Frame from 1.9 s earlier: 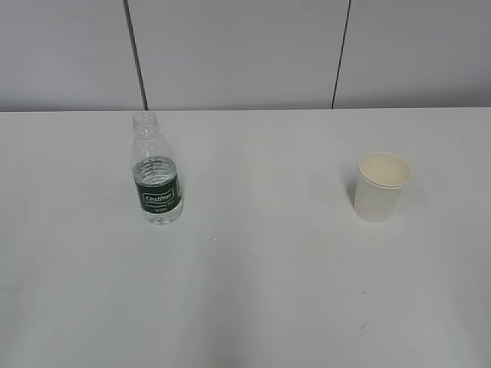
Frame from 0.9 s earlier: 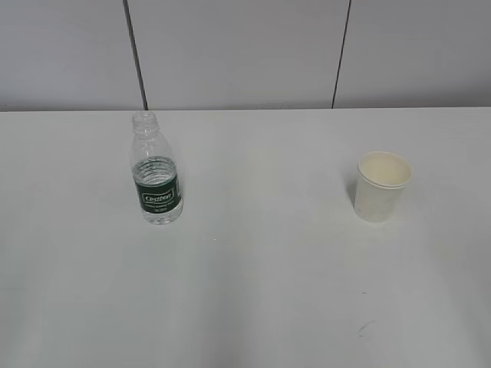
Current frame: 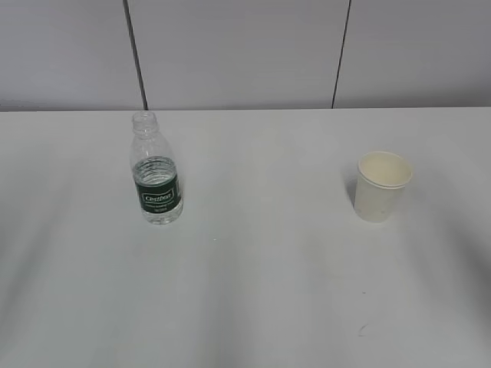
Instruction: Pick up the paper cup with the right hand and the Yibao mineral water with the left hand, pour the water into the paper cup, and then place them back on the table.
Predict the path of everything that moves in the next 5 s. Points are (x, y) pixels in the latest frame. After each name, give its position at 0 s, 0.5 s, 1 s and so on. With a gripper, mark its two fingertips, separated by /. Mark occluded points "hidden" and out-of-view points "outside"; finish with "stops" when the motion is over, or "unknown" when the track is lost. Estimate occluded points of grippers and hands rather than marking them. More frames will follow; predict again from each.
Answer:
robot's left gripper: outside outside outside (22, 150)/(56, 160) (46, 164)/(77, 173) (50, 163)/(81, 174) (50, 163)/(81, 174) (50, 162)/(81, 173) (50, 161)/(81, 171) (49, 154)/(80, 164) (49, 154)/(80, 164)
robot's right gripper: outside (489, 136)/outside (466, 157)/outside (443, 169)/outside (428, 198)/(474, 192) (413, 206)/(456, 201) (403, 209)/(444, 201) (396, 210)/(442, 202) (380, 210)/(423, 203) (366, 201)/(406, 196) (357, 198)/(396, 194)

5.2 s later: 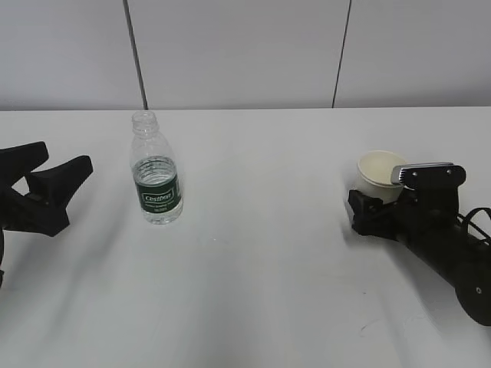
clear water bottle with green label: (156, 173) (156, 173) (156, 173) (156, 173) (156, 173) (156, 173) (156, 173) (156, 172) (153, 171) (156, 166) (153, 148)
white paper cup: (381, 187) (381, 186) (367, 190) (353, 195) (338, 201) (333, 204) (333, 204) (333, 204) (333, 204) (319, 205) (297, 204)
robot's left gripper: (49, 154)/(80, 164) (49, 154)/(80, 165) (50, 155)/(81, 166) (62, 176)/(91, 187) (73, 198)/(106, 211) (100, 184)/(131, 198) (124, 174)/(152, 188) (152, 170)/(180, 183) (159, 170)/(177, 179) (164, 170)/(182, 181) (163, 150)/(180, 165)
robot's right gripper: (355, 198)/(394, 194) (356, 193)/(392, 189) (358, 192)/(390, 189) (335, 201)/(364, 193) (316, 213)/(342, 200) (313, 215)/(338, 202) (312, 216)/(338, 202) (312, 216)/(338, 202) (312, 216)/(338, 202) (299, 221)/(322, 203) (275, 219)/(292, 200)

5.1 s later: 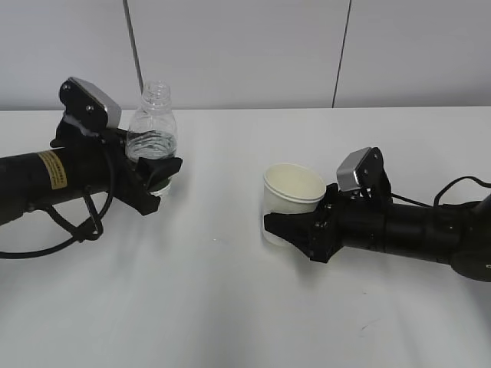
clear water bottle with green label: (152, 143) (138, 139) (134, 138) (131, 136) (127, 138) (121, 139) (114, 138) (110, 136) (111, 137) (115, 140) (115, 141)
white paper cup: (292, 204) (258, 202) (242, 200) (226, 198) (217, 195) (211, 196) (204, 201) (199, 206) stops
robot's left gripper: (159, 146)/(176, 162) (141, 142)/(157, 162) (120, 135)/(136, 157) (117, 128)/(129, 155) (123, 124)/(132, 152) (120, 129)/(126, 158) (113, 127)/(117, 157) (108, 125)/(110, 156) (106, 123)/(106, 152) (112, 129)/(110, 158) (112, 127)/(109, 156)
robot's right gripper: (271, 221)/(287, 202) (238, 221)/(253, 199) (209, 224)/(224, 200) (205, 214)/(220, 192) (205, 216)/(220, 193) (201, 212)/(213, 189) (195, 223)/(207, 199) (190, 229)/(202, 204) stops

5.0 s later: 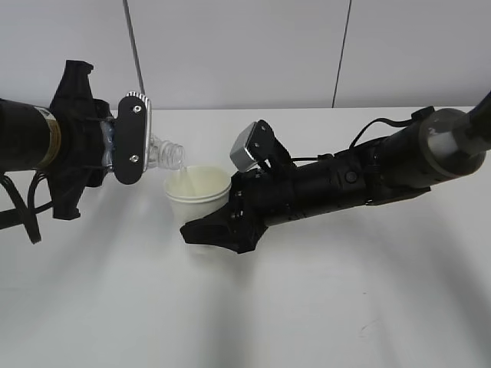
robot's left gripper: (112, 128)/(109, 156) (112, 126)/(109, 155) (109, 124)/(106, 153) (109, 123)/(106, 151) (110, 122)/(106, 150) (110, 121)/(106, 149) (110, 119)/(105, 147) (109, 117)/(104, 145) (109, 117)/(103, 144) (107, 117)/(104, 145) (116, 123)/(119, 151)

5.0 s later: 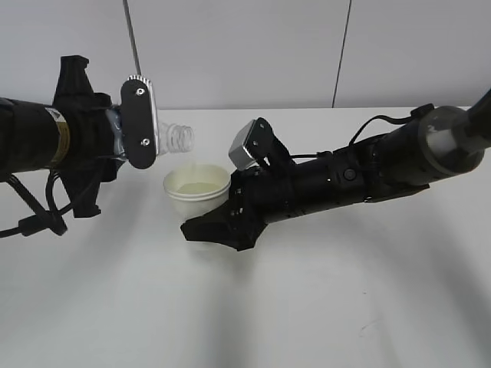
clear water bottle with green label: (121, 136) (120, 141) (114, 141) (103, 137) (96, 135) (104, 129) (113, 114) (116, 106) (125, 121) (130, 132) (130, 133)
white paper cup: (199, 206) (200, 205) (201, 204) (201, 198) (201, 192) (202, 189) (203, 189) (206, 187) (213, 177) (214, 170) (225, 156)
robot's left gripper: (116, 123)/(119, 151) (111, 133)/(124, 158) (105, 136)/(126, 155) (99, 141)/(122, 153) (88, 139)/(110, 149) (107, 133)/(125, 143) (131, 128)/(148, 137) (123, 111)/(139, 118) (133, 123)/(148, 130) (138, 134)/(153, 141) (139, 134)/(153, 141)
robot's right gripper: (191, 229)/(202, 204) (191, 227)/(203, 203) (192, 226)/(205, 202) (192, 224)/(204, 200) (191, 210)/(205, 188) (191, 210)/(205, 187) (191, 210)/(205, 187) (195, 208)/(210, 186) (201, 197)/(217, 177) (200, 188)/(218, 170) (210, 171)/(231, 156)

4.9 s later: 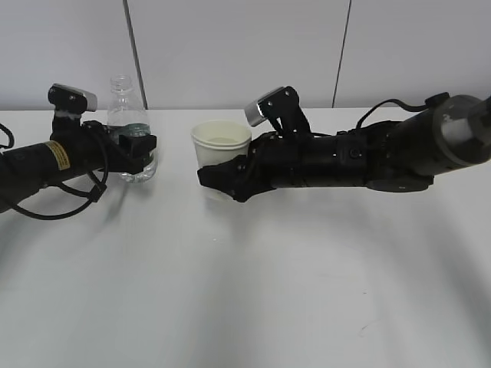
white paper cup: (221, 159) (246, 141) (285, 121) (311, 120) (333, 137) (337, 149) stops
robot's right gripper: (207, 175)/(227, 160) (228, 158)/(250, 143) (266, 134)/(289, 124) (298, 129)/(324, 121) (314, 143)/(342, 139) (319, 158)/(347, 155) (320, 158)/(347, 154) (318, 158)/(349, 155) (317, 159)/(349, 155) (321, 166)/(353, 162) (329, 168)/(362, 164)

